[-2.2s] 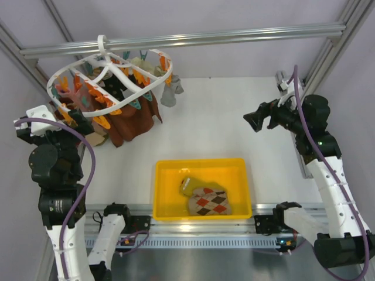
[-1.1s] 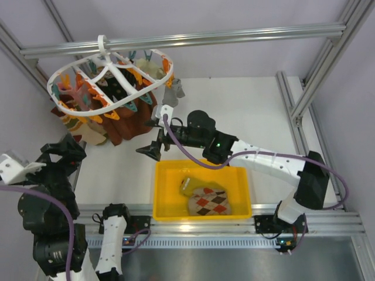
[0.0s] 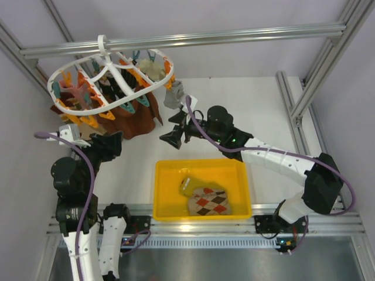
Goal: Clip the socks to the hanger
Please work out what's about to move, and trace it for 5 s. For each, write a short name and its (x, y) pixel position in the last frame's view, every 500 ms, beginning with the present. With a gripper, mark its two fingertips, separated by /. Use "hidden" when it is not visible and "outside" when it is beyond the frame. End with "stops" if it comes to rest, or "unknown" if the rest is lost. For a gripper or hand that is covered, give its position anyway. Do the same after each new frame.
robot's left gripper: (108, 134)/(120, 131) (116, 119)/(128, 119) (120, 114)/(132, 118) (117, 112)/(130, 116) (120, 107)/(132, 109) (121, 99)/(132, 101) (128, 107)/(137, 107) (134, 105)/(143, 104) (125, 106)/(137, 104) (126, 104)/(136, 101) (127, 103)/(137, 100)
robot's right gripper: (160, 136)/(168, 119) (177, 95)/(187, 84) (151, 100)/(157, 88) (140, 106)/(145, 94) (137, 105)/(142, 95) (136, 105)/(137, 102) (135, 108)/(136, 105) (135, 110)/(136, 108) stops

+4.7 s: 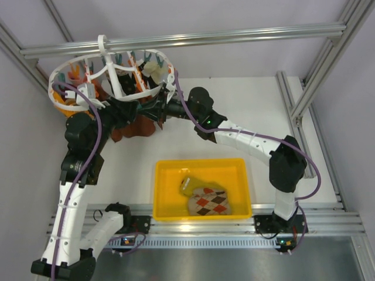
robot's left gripper: (126, 104)/(136, 101) (128, 103)/(136, 100) (130, 101)/(135, 100) (131, 101)/(135, 99) (132, 101)/(135, 100) (132, 101)/(136, 100) (134, 100)/(137, 100) (132, 100)/(135, 100) (129, 100)/(136, 99) (132, 100)/(136, 100) (132, 100)/(136, 100)
robot's right gripper: (136, 111)/(136, 109) (136, 111)/(136, 108) (136, 111)/(137, 108) (140, 120)/(143, 108) (150, 122)/(154, 107) (153, 112)/(156, 102) (140, 118)/(143, 107) (138, 108)/(139, 105) (136, 108)/(137, 105) (137, 119)/(142, 105) (164, 131)/(171, 110)

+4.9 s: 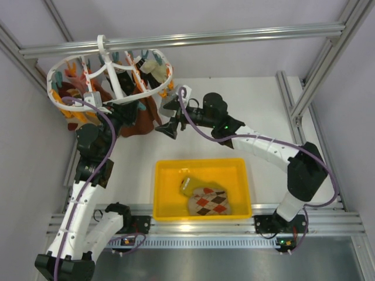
yellow sock: (201, 187) (201, 187) (200, 187) (200, 186) (197, 179) (191, 181) (186, 185) (182, 187) (180, 187) (189, 169) (185, 142)
brown argyle socks: (209, 202) (209, 202) (209, 202) (208, 201) (204, 200) stops
robot's right gripper: (155, 128)/(163, 107) (195, 164)/(195, 145) (193, 186)/(194, 175) (193, 181)/(193, 180) (192, 168)/(192, 168) (187, 177)/(187, 176) (172, 189)/(171, 186) (175, 199)/(170, 189) (173, 193)/(173, 193) (171, 164)/(171, 164) (173, 123)/(173, 123)

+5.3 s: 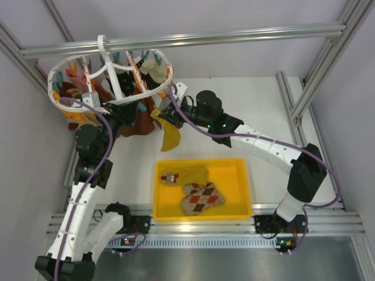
yellow sock: (168, 130) (163, 126) (164, 129) (164, 131) (162, 128) (161, 126) (162, 128) (163, 131) (162, 129) stops
robot's right gripper: (158, 115)/(159, 114) (153, 109)/(154, 108) (157, 119)/(157, 119) (154, 114)/(154, 114) (154, 114)/(154, 113) (153, 112)/(153, 111) (153, 112)/(153, 112) (155, 116)/(155, 115) (154, 115)/(154, 115) stops

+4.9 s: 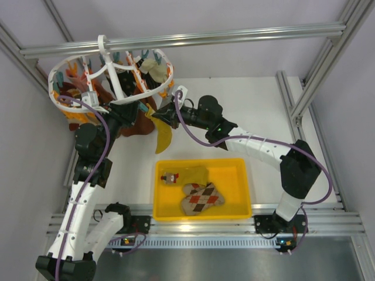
yellow sock: (161, 128) (160, 126) (160, 123) (159, 123) (158, 124) (164, 121) (170, 118) (171, 119) (166, 122) (156, 127) (151, 125)
robot's left gripper: (135, 101)/(138, 101) (135, 101)/(138, 101) (136, 102)/(138, 101) (136, 102)/(138, 101) (132, 104)/(139, 103) (132, 109)/(146, 110) (133, 121)/(145, 123) (129, 111)/(137, 111) (125, 107)/(131, 106) (124, 107)/(129, 107) (125, 108)/(128, 108)
robot's right gripper: (153, 113)/(153, 113) (153, 112)/(153, 111) (151, 107)/(151, 107) (149, 107)/(149, 106) (149, 107)/(149, 106) (154, 103)/(154, 102) (163, 98)/(164, 97) (163, 99)/(163, 98) (163, 105)/(166, 99) (148, 109)/(150, 101) (132, 122)/(134, 114)

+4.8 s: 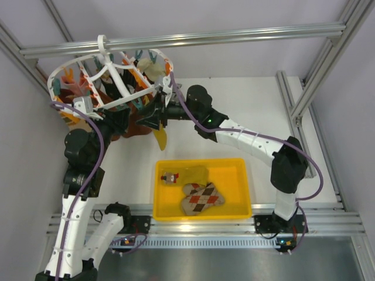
yellow sock: (157, 126) (143, 123) (150, 123) (149, 124) (148, 125) stops
robot's left gripper: (125, 108)/(128, 108) (125, 108)/(128, 107) (125, 109)/(128, 108) (118, 107)/(123, 105) (118, 106)/(124, 105) (118, 106)/(125, 104) (122, 105)/(122, 105) (118, 106)/(126, 103) (112, 108)/(120, 105) (113, 108)/(122, 105) (116, 108)/(124, 104)
robot's right gripper: (135, 122)/(136, 114) (127, 115)/(131, 106) (123, 117)/(126, 110) (122, 113)/(123, 112) stops

